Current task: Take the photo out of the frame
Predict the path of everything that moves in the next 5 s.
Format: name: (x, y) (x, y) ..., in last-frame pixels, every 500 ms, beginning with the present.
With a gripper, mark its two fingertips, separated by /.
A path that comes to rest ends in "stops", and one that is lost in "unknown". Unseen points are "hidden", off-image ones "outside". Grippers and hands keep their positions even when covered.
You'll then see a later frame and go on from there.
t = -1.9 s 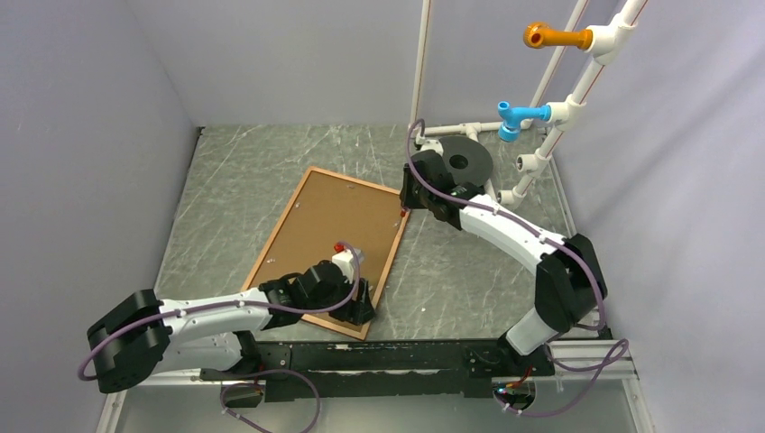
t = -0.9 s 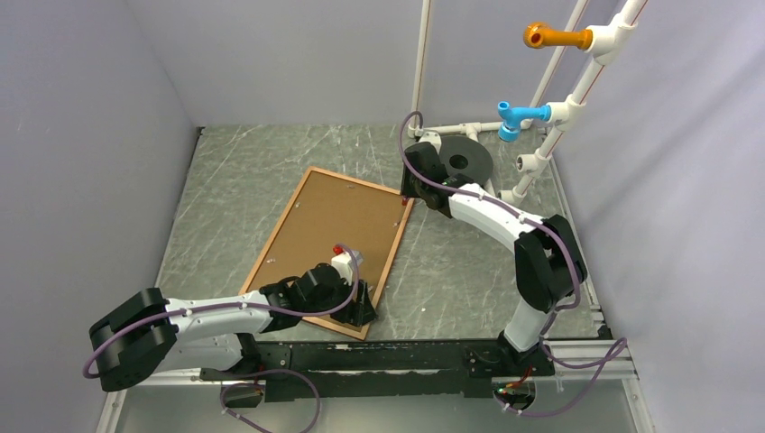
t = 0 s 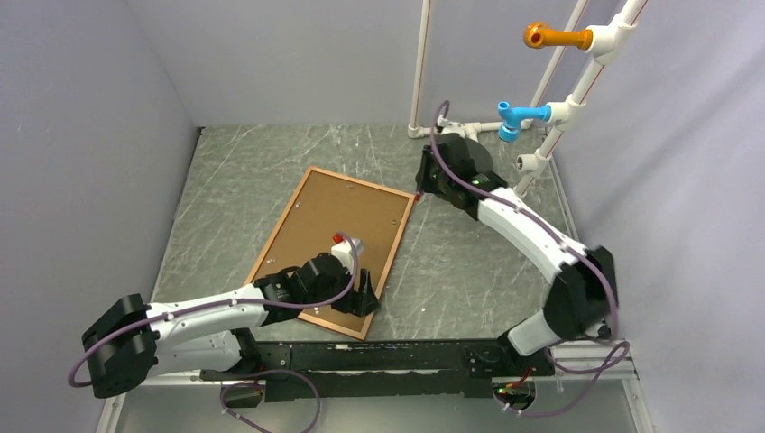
red-brown wooden picture frame: (332, 248) (332, 248) (332, 248) (332, 248) (332, 248) (332, 248) (332, 248) (336, 246) (348, 242) stops
brown backing board: (332, 248) (332, 248) (332, 248) (332, 248) (332, 248) (332, 248) (332, 248) (336, 246) (348, 242) stops
red and blue screwdriver: (417, 196) (464, 281) (471, 283) (475, 283) stops
robot's left gripper: (360, 298)/(380, 305) (350, 281)/(372, 287) (348, 291)/(367, 297) (362, 304)/(380, 310) (373, 305)/(389, 312) (375, 305)/(390, 314) (369, 306)/(381, 314) (371, 307)/(376, 311) (379, 306)/(379, 307) (379, 304)/(380, 305) (363, 293)/(382, 305)
robot's right gripper: (419, 178)/(426, 179) (463, 262)/(470, 262) (471, 265)/(478, 265) (470, 266)/(483, 265) (441, 253)/(476, 250) (431, 263)/(465, 265) (436, 260)/(469, 266) (436, 263)/(469, 269) (419, 264)/(448, 274) (390, 260)/(407, 270) (381, 262)/(385, 266)

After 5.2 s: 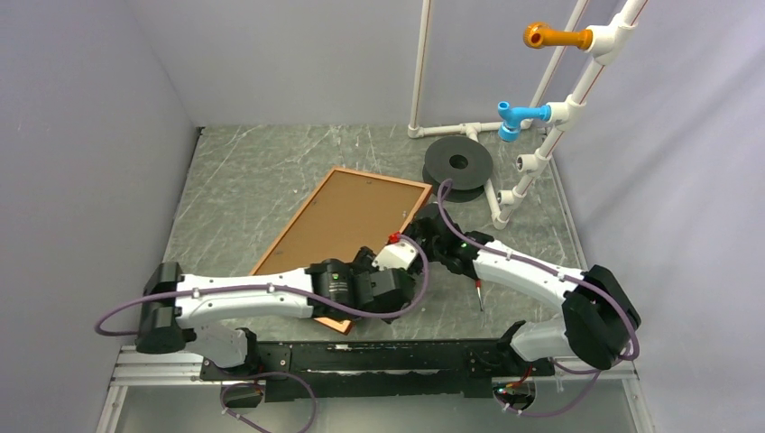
red-brown wooden picture frame: (339, 242) (346, 237) (351, 234) (344, 232) (341, 218) (315, 205) (281, 193) (265, 188) (258, 190) stops
white-bordered photo: hidden hidden hidden hidden hidden (316, 205) (282, 193) (265, 188) (258, 190) (255, 192) (253, 196)
brown backing board: (339, 242) (346, 237) (351, 234) (344, 232) (342, 219) hidden hidden hidden hidden hidden hidden
robot's left gripper: (364, 282)/(392, 301) (351, 277)/(369, 293) (349, 277)/(361, 288) (344, 279)/(350, 284) (331, 251)/(338, 256) (298, 215)/(306, 218) (252, 199)/(260, 198) (221, 200)/(227, 196) (210, 212)/(216, 208) (202, 217)/(210, 213) (199, 221)/(207, 216)
robot's right gripper: (379, 259)/(384, 264) (381, 258)/(386, 264) (381, 256)/(386, 262) (371, 237)/(392, 258) (440, 198)/(468, 208) (438, 226)/(470, 235) (434, 233)/(466, 242) (430, 239)/(463, 247) (420, 243)/(453, 249) (417, 246)/(450, 252) (393, 262)/(424, 263)

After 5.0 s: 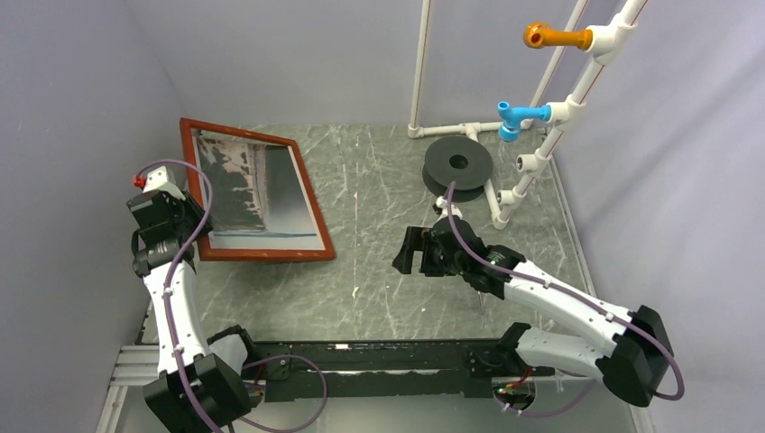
red-brown wooden picture frame: (253, 194) (251, 195) (251, 195) (252, 211) (255, 216) (255, 216) (255, 216) (253, 214) (254, 211) (284, 212) (316, 219)
white-bordered photo: (253, 195) (256, 215) (256, 215) (256, 215) (256, 215) (256, 215) (256, 215) (256, 215) (256, 215) stops
robot's left gripper: (199, 221)/(207, 216) (196, 223)/(205, 219) (196, 221)/(205, 217) (181, 232)/(210, 218) (198, 228)/(231, 213) (254, 249)/(279, 239) (260, 258)/(284, 248) (256, 258)/(281, 246) stops
robot's right gripper: (394, 262)/(426, 264) (356, 256)/(385, 255) (335, 262)/(363, 248) (303, 263)/(324, 234) (326, 221)/(350, 211) (326, 239)/(348, 230) (317, 239)/(333, 232) (322, 232)/(327, 229) (321, 222)/(327, 220) (352, 231)/(358, 229) (381, 245)/(387, 243)

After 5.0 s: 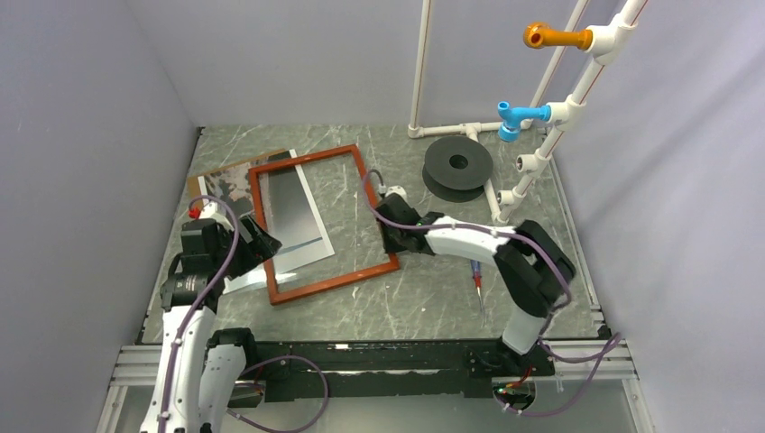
red-brown wooden picture frame: (319, 220) (358, 215) (368, 209) (375, 207) (375, 207) (375, 207) (373, 206) (374, 203) (376, 198) stops
robot's left gripper: (254, 258)/(279, 243) (275, 262)/(295, 245) (269, 258)/(290, 238) (263, 248)/(283, 227) (233, 245)/(262, 228) (230, 240)/(260, 223) (253, 247)/(278, 229) (265, 255)/(285, 233) (250, 262)/(266, 236) (245, 262)/(260, 236) (255, 242)/(277, 224)
robot's right gripper: (386, 245)/(392, 244) (424, 244)/(430, 243) (441, 231)/(446, 229) (369, 224)/(399, 216) (330, 224)/(357, 223) (302, 198)/(324, 203) (304, 198)/(328, 200) (319, 261)/(344, 247) (342, 261)/(350, 256) (351, 261)/(368, 252) (333, 259)/(360, 248)

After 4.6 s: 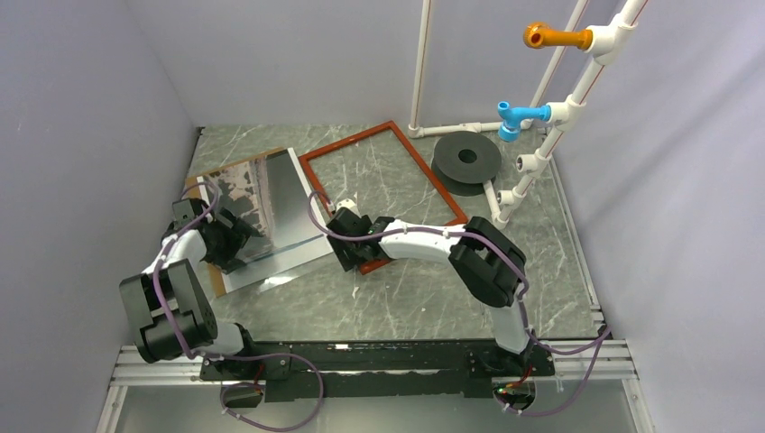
robot's left gripper: (244, 261)/(260, 235) (273, 250)/(296, 237) (277, 264)/(300, 252) (257, 256)/(285, 243) (266, 257)/(292, 245) (278, 256)/(303, 242) (266, 243)/(291, 228) (263, 241)/(289, 227) stops
robot's right gripper: (348, 263)/(369, 251) (324, 261)/(351, 253) (312, 275)/(337, 273) (284, 263)/(308, 260) (303, 273)/(327, 266) (320, 254)/(339, 250) (321, 247)/(340, 244) (319, 240)/(339, 238) (324, 239)/(335, 238) (322, 238)/(329, 237) (311, 244)/(327, 241)

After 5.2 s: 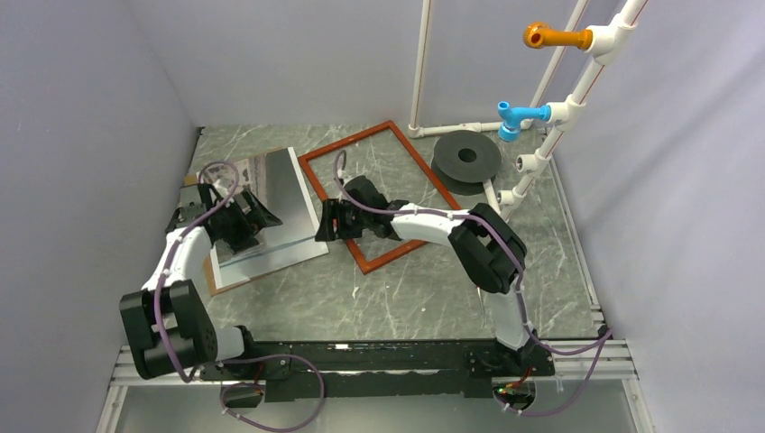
robot's left gripper: (259, 241)/(280, 222) (245, 251)/(263, 227) (246, 257)/(264, 232) (245, 256)/(263, 231) (245, 255)/(263, 231) (225, 241)/(249, 219) (191, 253)/(217, 230) (204, 252)/(226, 229) (205, 250)/(226, 227) (196, 249)/(219, 225) (252, 247)/(274, 228)
robot's right gripper: (316, 239)/(333, 237) (317, 243)/(332, 243) (307, 225)/(322, 227) (298, 196)/(312, 201) (299, 183)/(311, 188) (299, 214)/(322, 210) (301, 227)/(325, 217) (295, 229)/(320, 221) (297, 231)/(320, 228) (298, 233)/(317, 233) (300, 227)/(319, 228)

